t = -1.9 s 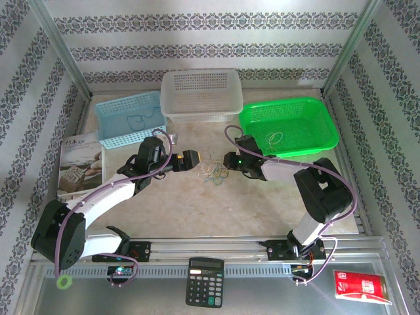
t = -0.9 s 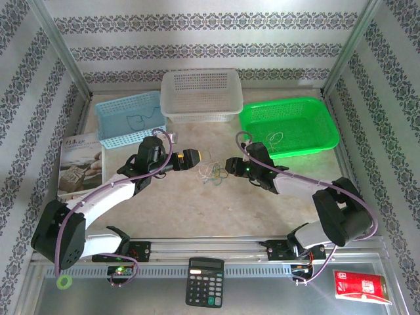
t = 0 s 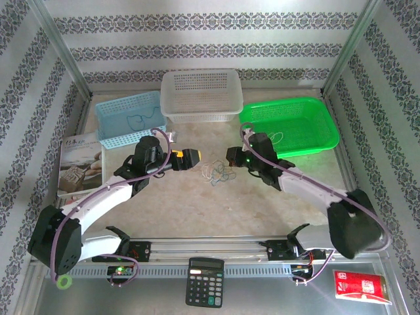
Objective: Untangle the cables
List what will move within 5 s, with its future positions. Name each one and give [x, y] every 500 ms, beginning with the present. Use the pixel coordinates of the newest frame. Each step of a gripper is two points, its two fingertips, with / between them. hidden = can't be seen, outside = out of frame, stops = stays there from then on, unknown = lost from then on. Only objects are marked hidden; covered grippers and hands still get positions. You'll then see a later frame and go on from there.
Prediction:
yellow cable: [213, 165] [217, 160] [217, 160] [211, 148] [207, 135] [216, 121] [227, 110] [237, 100] [233, 93] [219, 93] [210, 99]
blue cable: [220, 175] [218, 178] [217, 179] [218, 182] [219, 190] stops
yellow cable: [220, 173] [220, 177] [220, 180] stops
robot's left gripper: [184, 154]/[200, 154] [189, 152]/[203, 159] [198, 160]/[212, 170] [207, 164]/[217, 171] [208, 168]/[216, 172] [204, 161]/[217, 168] [181, 151]/[200, 156] [167, 120]/[186, 121] [174, 134]/[192, 131] [170, 132]/[187, 128] [170, 136]/[187, 133]
robot's right gripper: [227, 153]/[227, 153] [221, 146]/[221, 146] [213, 143]/[213, 143] [211, 130]/[211, 130] [214, 104]/[214, 104] [237, 90]/[237, 90] [266, 78]/[266, 78] [263, 80]/[263, 80] [236, 71]/[236, 71] [216, 65]/[220, 67] [205, 80]/[212, 82]

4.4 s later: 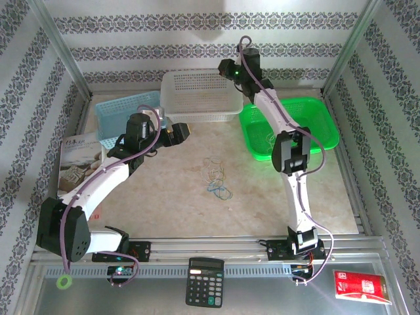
yellow cable: [222, 92] [210, 98] [210, 101] [209, 103] stops
blue cable: [219, 190] [219, 190] [219, 190] [219, 190] [219, 190] [219, 190] [219, 190] [219, 190] [218, 190] [216, 178] [220, 176]
robot's left gripper: [170, 132]/[188, 129] [170, 134]/[187, 131] [171, 142]/[188, 139] [182, 158]/[198, 156] [199, 179]/[211, 183] [210, 180]/[218, 184] [208, 180]/[218, 185] [207, 184]/[216, 190] [213, 187]/[213, 187] [212, 173]/[212, 173] [212, 171]/[212, 171]
robot's right gripper: [221, 65]/[221, 65] [207, 74]/[214, 76] [211, 124]/[218, 125] [221, 177]/[229, 177] [237, 173]/[244, 174] [243, 171]/[250, 173] [237, 176]/[244, 178] [227, 172]/[235, 173] [216, 174]/[223, 175] [226, 178]/[232, 180] [232, 170]/[238, 172]

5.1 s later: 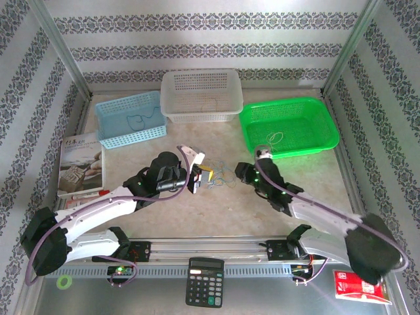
blue cable: [220, 176] [217, 175] [218, 173] [218, 173] [220, 171] [221, 169] [222, 170] [219, 167] [218, 167] [219, 167] [221, 164]
robot's left gripper: [212, 172]/[212, 172] [213, 170]/[213, 170] [213, 169]/[213, 169] [214, 169]/[214, 169] [207, 177]/[207, 177] [204, 179]/[208, 182] [190, 171]/[207, 183] [203, 147]/[215, 159] [217, 146]/[221, 153] [223, 143]/[223, 143] [222, 137]/[222, 137]
robot's right gripper: [238, 166]/[244, 168] [236, 163]/[244, 166] [221, 168]/[229, 170] [220, 167]/[222, 167] [231, 140]/[231, 140] [227, 129]/[228, 129] [224, 126]/[224, 126] [216, 128]/[216, 128] [212, 131]/[213, 131] [209, 132]/[210, 132] [232, 155]/[242, 153]

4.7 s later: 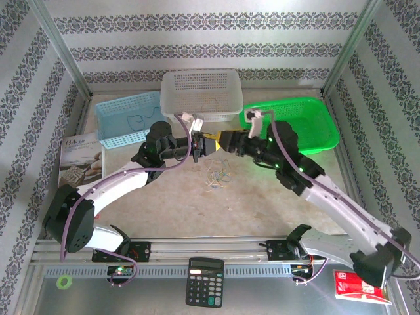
blue cable: [220, 167] [221, 162] [223, 158] [216, 141] [203, 116] [191, 91] [174, 86] [155, 96] [136, 105] [130, 110] [134, 113]
robot's left gripper: [222, 141]/[222, 141] [223, 136]/[223, 136] [223, 132]/[223, 132] [225, 105]/[225, 105] [206, 72]/[206, 72] [190, 51]/[190, 51] [161, 36]/[161, 36] [131, 42]/[131, 42] [108, 55]/[108, 55] [120, 90]/[120, 90] [109, 106]/[125, 101]
robot's right gripper: [217, 134]/[225, 133] [228, 164]/[238, 161] [214, 161]/[223, 158] [219, 159]/[222, 159] [220, 168]/[224, 167] [218, 173]/[226, 173] [217, 172]/[227, 172] [224, 161]/[236, 162] [227, 156]/[239, 157] stops

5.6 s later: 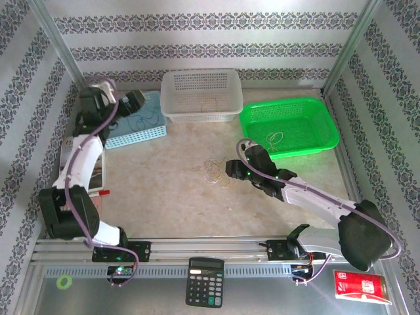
yellow cable: [220, 177] [220, 177] [220, 177] [219, 173] [217, 166] [216, 165] [220, 162] [231, 152] [219, 108] [205, 96] [201, 101]
robot's left gripper: [125, 104]/[142, 95] [161, 153]/[177, 149] [165, 153]/[182, 149] [169, 154]/[184, 150] [193, 157]/[205, 155] [205, 162]/[217, 162] [214, 161]/[215, 161] [213, 161]/[213, 161] [199, 157]/[207, 158] [172, 148]/[188, 146] [171, 148]/[189, 146]
robot's right gripper: [229, 165]/[240, 165] [234, 171]/[245, 173] [226, 184]/[234, 186] [224, 168]/[225, 168] [227, 161]/[227, 161] [226, 161]/[226, 161] [229, 156]/[229, 156] [245, 141]/[245, 141] [238, 99]/[238, 99] [214, 75]/[219, 77] [206, 90]/[216, 93]

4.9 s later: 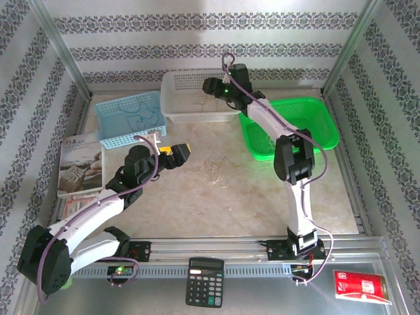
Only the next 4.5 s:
yellow cable: [215, 166] [215, 166] [215, 166] [215, 166] [215, 166] [215, 166] [217, 162] [219, 159] [217, 153] [213, 140]
white cable: [213, 173] [213, 173] [213, 173] [213, 173] [213, 173] [213, 173] [214, 174] [218, 176] [220, 181] [221, 183]
robot's left gripper: [171, 148]/[188, 146] [171, 146]/[189, 145] [172, 149]/[190, 148] [175, 154]/[191, 152] [176, 154]/[193, 152] [177, 155]/[193, 153] [181, 153]/[197, 154] [193, 150]/[208, 156] [211, 156]/[224, 165] [216, 165]/[224, 171]
robot's right gripper: [205, 85]/[214, 88] [224, 128]/[234, 130] [234, 157]/[244, 160] [235, 158]/[243, 161] [234, 159]/[241, 161] [236, 158]/[236, 158] [231, 136]/[231, 136] [226, 127]/[226, 127] [218, 127]/[218, 127] [219, 116]/[219, 116]

